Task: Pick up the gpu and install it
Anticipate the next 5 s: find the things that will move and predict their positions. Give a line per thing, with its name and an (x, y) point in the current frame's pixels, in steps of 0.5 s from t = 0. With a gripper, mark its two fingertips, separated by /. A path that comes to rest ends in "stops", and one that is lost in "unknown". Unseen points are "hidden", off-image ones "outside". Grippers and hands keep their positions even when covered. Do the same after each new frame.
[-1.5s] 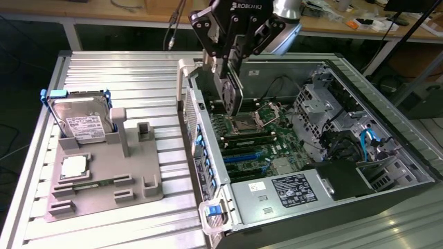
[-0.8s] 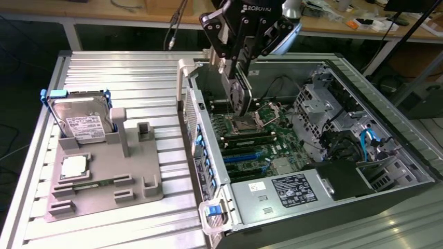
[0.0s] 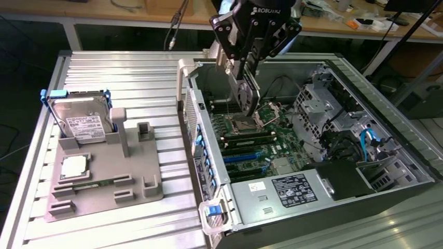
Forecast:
graphics card: (244, 86) (249, 86) (254, 86) (259, 86) (263, 86) (267, 85) (272, 85) (275, 85) (278, 84) stops
gripper: (248, 74)/(239, 75) (254, 74)/(244, 75) (259, 75)/(250, 75) (263, 75)/(255, 76) (269, 75)/(260, 76) (273, 75)/(265, 76) (278, 75)/(269, 76) (282, 76)/(274, 77) (286, 76)/(278, 77) stops

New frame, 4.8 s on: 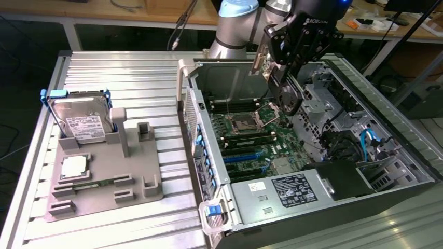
graphics card: (280, 84) (280, 83) (280, 83) (280, 83) (280, 82) (279, 82) (276, 81) (273, 80) (272, 80) stops

